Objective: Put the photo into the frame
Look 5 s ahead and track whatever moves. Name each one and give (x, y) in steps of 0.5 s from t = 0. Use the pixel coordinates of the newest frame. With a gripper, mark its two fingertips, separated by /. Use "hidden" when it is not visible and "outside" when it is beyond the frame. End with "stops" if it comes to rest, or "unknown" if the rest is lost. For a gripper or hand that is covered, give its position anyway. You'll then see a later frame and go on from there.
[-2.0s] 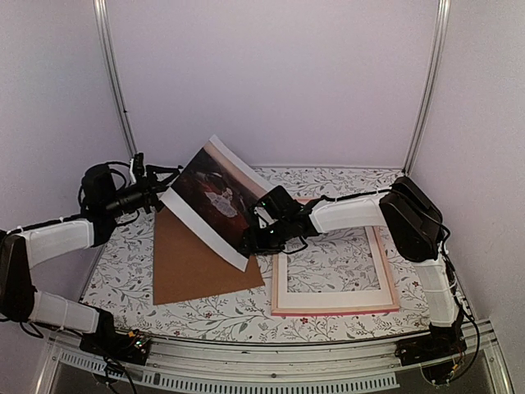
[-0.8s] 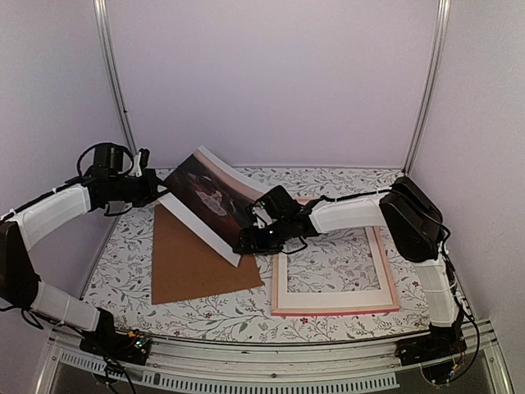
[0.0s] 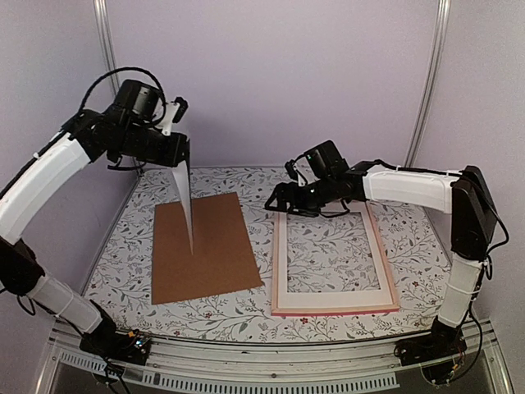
photo print with white back: (185, 179) (228, 221) (235, 232) (239, 240) (239, 244) (242, 246) (259, 248) (299, 248) (329, 248) stops
robot's left gripper: (190, 158)/(190, 158) (250, 216)/(250, 216) (267, 239)/(267, 239) (277, 253)/(277, 253) (280, 263)/(280, 263) (281, 263)/(283, 264) (275, 246)/(299, 262) (264, 212)/(292, 228) (262, 211)/(290, 226) (262, 215)/(289, 230) (260, 218)/(287, 233)
robot's right gripper: (266, 207)/(288, 212) (300, 199)/(322, 208) (298, 207)/(317, 219) (291, 221)/(306, 232) (290, 230)/(297, 236) (291, 234)/(293, 236) (304, 230)/(305, 230) (355, 225)/(355, 225) (368, 233)/(368, 233) stops

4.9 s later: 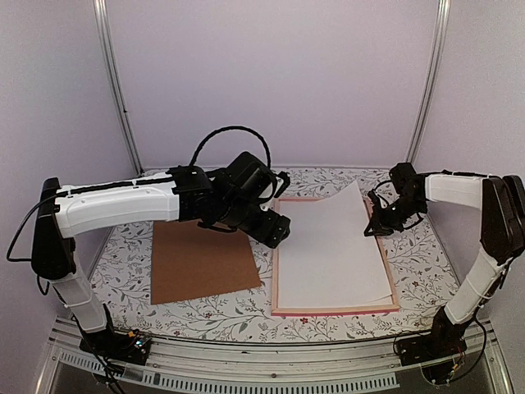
robot's left gripper: (260, 218)/(287, 233) (259, 218)/(286, 234) (259, 220)/(285, 236) (258, 220)/(285, 236) (256, 221)/(283, 237) (238, 225)/(264, 239) (176, 226)/(205, 229) (145, 235)/(170, 226) (144, 245)/(166, 233) (149, 249)/(169, 238) (154, 247)/(170, 235)
robot's right gripper: (366, 233)/(367, 234) (368, 236)/(368, 236) (367, 239)/(368, 239) (365, 238)/(371, 240) (367, 236)/(381, 239) (368, 227)/(384, 229) (307, 230)/(324, 229) (245, 238)/(263, 237) (240, 244)/(258, 245) (238, 244)/(255, 246) (236, 243)/(253, 247)

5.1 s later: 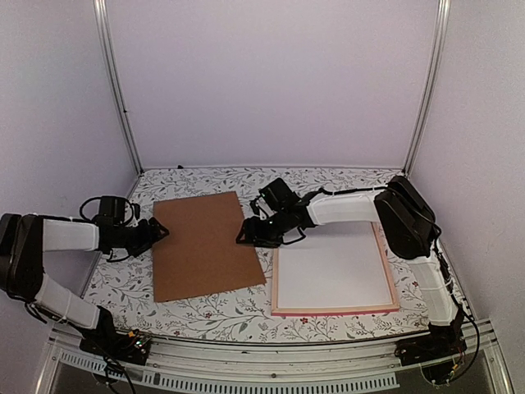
brown backing board: (203, 245) (201, 230) (198, 223) (194, 221) (193, 222) (184, 217) (179, 214) (183, 216) (193, 218) (215, 221) (219, 232)
robot's left gripper: (153, 244)/(169, 232) (156, 206)/(166, 195) (163, 191)/(172, 181) (163, 188)/(172, 181) (167, 186)/(169, 184) (161, 176)/(161, 176) (159, 174)/(160, 174) (166, 176)/(173, 175) (185, 175)/(199, 171) (199, 184)/(212, 180) (193, 179)/(206, 175)
robot's right gripper: (237, 243)/(254, 246) (238, 242)/(254, 246) (232, 248)/(246, 252) (225, 259)/(238, 262) (226, 259)/(239, 262) (236, 248)/(249, 252) (245, 237)/(259, 241) (247, 241)/(262, 245) (245, 210)/(260, 217) (228, 160)/(240, 176) (234, 179)/(246, 190)

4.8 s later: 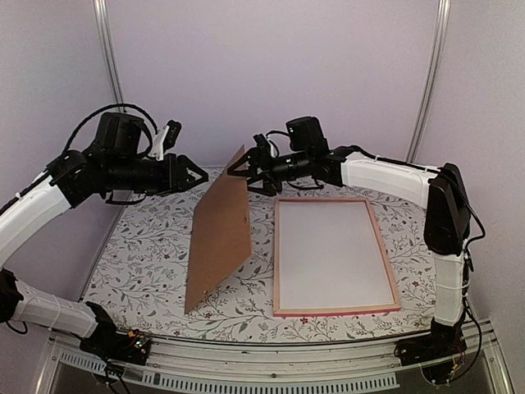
brown backing board: (220, 228) (217, 240) (229, 253) (281, 240) (334, 225) (337, 237) (338, 244) (336, 243) stops
robot's left gripper: (196, 181)/(208, 177) (190, 184)/(203, 181) (182, 206)/(195, 204) (184, 205)/(196, 202) (192, 207)/(204, 204) (195, 210)/(207, 207) (196, 209)/(207, 206) (199, 215)/(212, 211) (203, 218)/(217, 214) stops
robot's right gripper: (229, 172)/(242, 187) (243, 198)/(248, 200) (266, 218)/(266, 218) (317, 204)/(317, 204) (379, 191)/(379, 192) (388, 208)/(388, 208) (382, 209)/(382, 210) (380, 209)/(380, 209) (378, 209)/(378, 209) (376, 213)/(376, 213) (376, 214)/(376, 215)

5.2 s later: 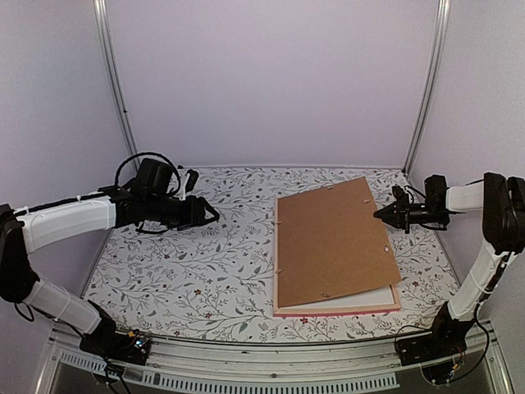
robot's right gripper: (376, 215)/(376, 215) (378, 214)/(378, 214) (378, 214)/(378, 215) (377, 218)/(377, 218) (377, 220)/(377, 221) (377, 220)/(377, 220) (377, 219)/(377, 220) (378, 219)/(378, 220) (377, 222)/(377, 222) (375, 223)/(375, 225) (371, 229)/(376, 237)

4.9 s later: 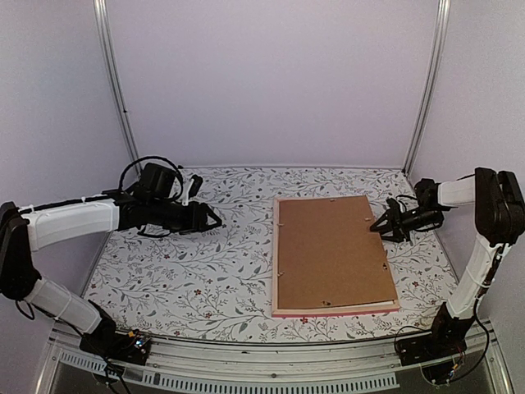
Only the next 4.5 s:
photo print with white back: (331, 254) (331, 254) (314, 255) hidden hidden hidden hidden hidden hidden hidden
brown backing board: (332, 252) (331, 253) (314, 254) (296, 256) stops
pink wooden picture frame: (331, 255) (330, 255) (313, 257) (296, 259) stops
robot's left gripper: (208, 226)/(221, 223) (210, 229)/(223, 227) (211, 233)/(224, 231) (213, 239)/(228, 237) (214, 240)/(230, 239) (214, 240)/(229, 238) (214, 240)/(230, 238) (220, 240)/(236, 239) (240, 220)/(256, 223) (245, 220)/(262, 226)
robot's right gripper: (371, 228)/(376, 236) (366, 232)/(373, 239) (349, 236)/(359, 241) (329, 236)/(342, 239) (330, 236)/(344, 240) (333, 236)/(348, 240) (339, 233)/(354, 237) (337, 235)/(350, 239) (335, 239)/(348, 242) (335, 241)/(347, 244)

